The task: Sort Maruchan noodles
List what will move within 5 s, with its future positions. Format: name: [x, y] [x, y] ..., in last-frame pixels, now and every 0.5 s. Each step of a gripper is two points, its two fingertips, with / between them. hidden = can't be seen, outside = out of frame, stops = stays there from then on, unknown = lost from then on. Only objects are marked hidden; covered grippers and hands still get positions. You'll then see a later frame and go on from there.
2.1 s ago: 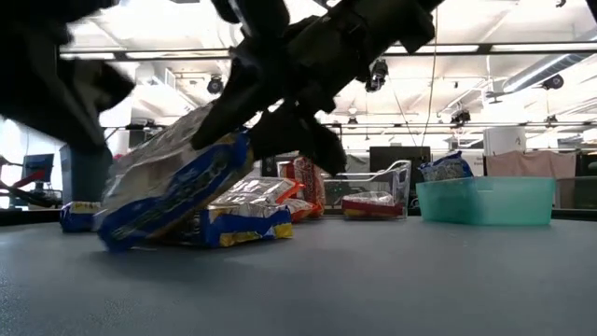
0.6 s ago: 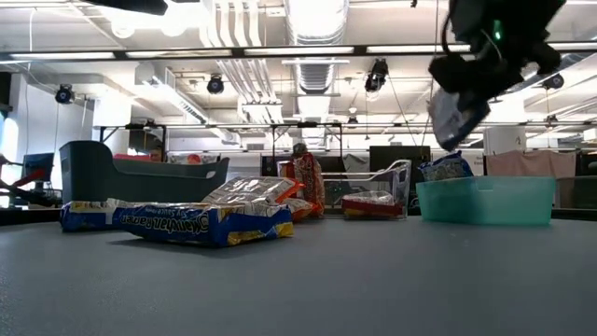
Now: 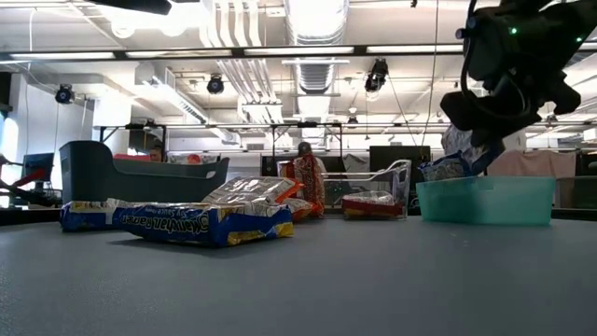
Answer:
blue ramen packet: [472, 151] [481, 173] [487, 185] [488, 188] [488, 188] [487, 188] [486, 189] [486, 189] [486, 189] [483, 190] [481, 191]
robot's left gripper: [169, 8]/[169, 8] [169, 8]/[169, 8] [169, 7]/[169, 7] [170, 7]/[170, 7] [185, 17]/[185, 17] [196, 26]/[196, 26] stops
robot's right gripper: [476, 145]/[487, 143] [472, 155]/[492, 152] [460, 145]/[478, 142] [474, 142]/[483, 140] [516, 136]/[516, 136] [508, 155]/[508, 155] [498, 155]/[498, 155] [494, 146]/[494, 146] [501, 155]/[501, 155] [495, 164]/[495, 164] [480, 152]/[480, 152]

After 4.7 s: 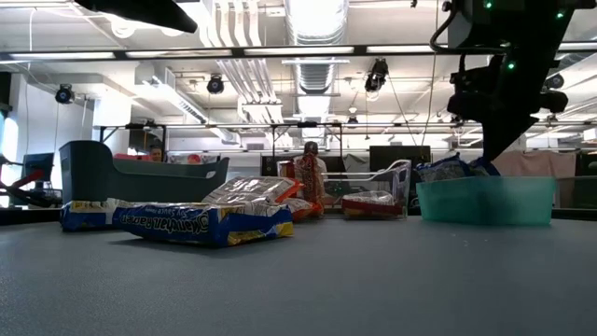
robot's left gripper: [196, 27]/[196, 27] [196, 26]/[196, 26] [201, 31]/[201, 31] [204, 45]/[204, 45] [210, 52]/[210, 52] [216, 72]/[216, 72] [224, 71]/[224, 71] [216, 66]/[216, 66] [188, 47]/[188, 47] [179, 42]/[179, 42] [171, 39]/[171, 39]
robot's right gripper: [489, 161]/[490, 161] [465, 133]/[465, 133] [408, 83]/[408, 83] [395, 74]/[395, 74] [382, 56]/[382, 56] [370, 35]/[370, 35] [358, 25]/[358, 25] [361, 10]/[361, 10] [327, 44]/[328, 44] [273, 37]/[273, 38] [263, 82]/[264, 82]

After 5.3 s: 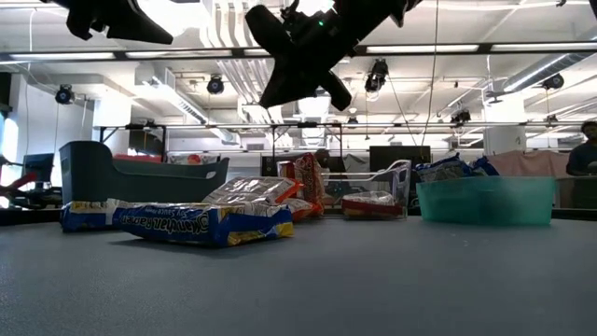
blue ramen packet: [114, 216] [114, 216] [114, 216] [114, 216] [114, 216] [114, 216] [114, 216] [114, 216] [114, 216] [105, 216] [96, 216]
orange ramen packet: [248, 197] [248, 197] [248, 197] [239, 199] [228, 202] [216, 206] [212, 208] [212, 208] [211, 209] [208, 205] [205, 200]
robot's left gripper: [172, 41]/[172, 41] [174, 37]/[174, 37] [175, 37]/[175, 37] [177, 38]/[177, 38] [179, 38]/[179, 38] [188, 29]/[188, 29] [189, 142]/[189, 142] [182, 201]/[182, 201] [179, 210]/[179, 210] [172, 215]/[172, 215] [172, 206]/[172, 206]
robot's right gripper: [261, 105]/[262, 105] [257, 120]/[266, 125] [255, 125]/[282, 142] [269, 166]/[295, 177] [244, 181]/[263, 190] [253, 184]/[253, 184] [272, 178]/[272, 178] [272, 182]/[279, 186] [248, 194]/[276, 212] [208, 194]/[235, 223] [215, 198]/[230, 213]

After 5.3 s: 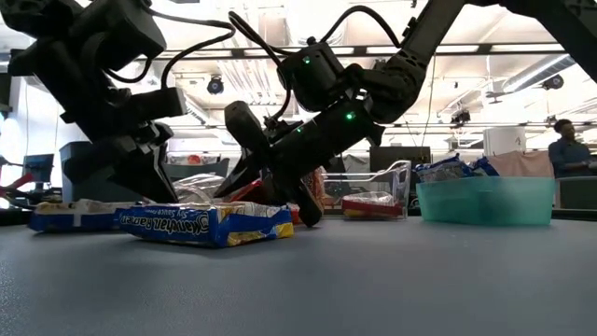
orange ramen packet: [203, 198] [199, 193] [201, 186] [199, 182] [197, 182] [195, 182] [196, 164] [184, 141] [151, 125] [136, 127] [143, 157]
robot's left gripper: [173, 205]/[173, 205] [180, 144]/[180, 144] [181, 87]/[179, 85] [195, 121]/[188, 125] [212, 151]/[202, 159] [211, 155]/[205, 159] [211, 145]/[208, 146] [204, 96]/[201, 97] [162, 87]/[164, 89] [152, 114]/[154, 118] [153, 127]/[156, 135]
robot's right gripper: [218, 201]/[227, 210] [221, 190]/[230, 197] [230, 185]/[238, 185] [223, 172]/[231, 171] [223, 172]/[230, 170] [223, 174]/[231, 171] [229, 148]/[237, 149] [249, 90]/[256, 94] [256, 92]/[263, 97] stops

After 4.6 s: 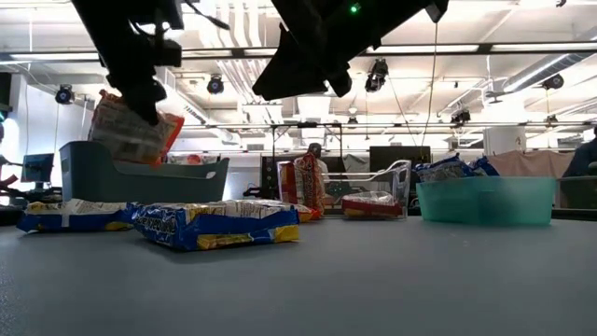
orange ramen packet: [135, 130] [145, 163] [143, 168] hidden hidden hidden hidden hidden hidden hidden hidden
robot's left gripper: [151, 118]/[154, 122] [154, 129]/[156, 137] [148, 126]/[151, 138] [145, 105]/[152, 116] [158, 112]/[165, 121] [175, 98]/[181, 104] [165, 103]/[169, 110] [139, 136]/[139, 136] [117, 171]/[117, 171] [111, 188]/[111, 188] [111, 201]/[111, 201]
robot's right gripper: [256, 92]/[263, 97] [256, 93]/[263, 98] [258, 96]/[265, 101] [259, 100]/[266, 104] [264, 112]/[271, 115] [266, 116]/[273, 120] stops

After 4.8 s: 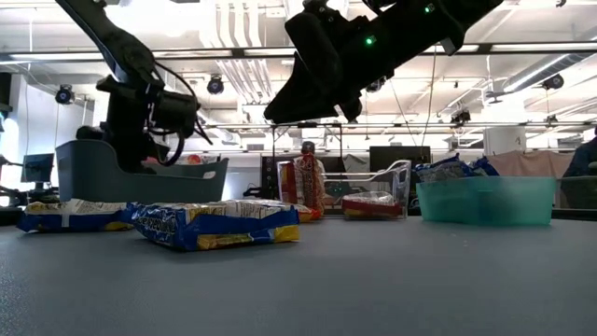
blue ramen packet: [215, 226] [215, 226] [215, 226] [215, 226] [215, 226] [215, 226] [215, 226] [215, 226] [223, 219] [234, 210] [245, 205]
robot's left gripper: [110, 200]/[110, 200] [119, 184]/[119, 184] [172, 125]/[172, 125] [181, 80]/[181, 80] [186, 71]/[186, 71] [183, 75]/[183, 75] [182, 77]/[182, 77] [181, 79]/[181, 79] [182, 78]/[182, 78] [183, 77]/[183, 77] [186, 73]/[186, 73]
robot's right gripper: [266, 116]/[272, 120] [266, 116]/[272, 120] [264, 113]/[271, 118] [311, 118]/[319, 129] [284, 82]/[291, 91] [254, 102]/[258, 110] [235, 138]/[234, 136] [229, 191]/[224, 187] [236, 222]/[230, 221] [240, 216]/[240, 216] [272, 172]/[272, 172]

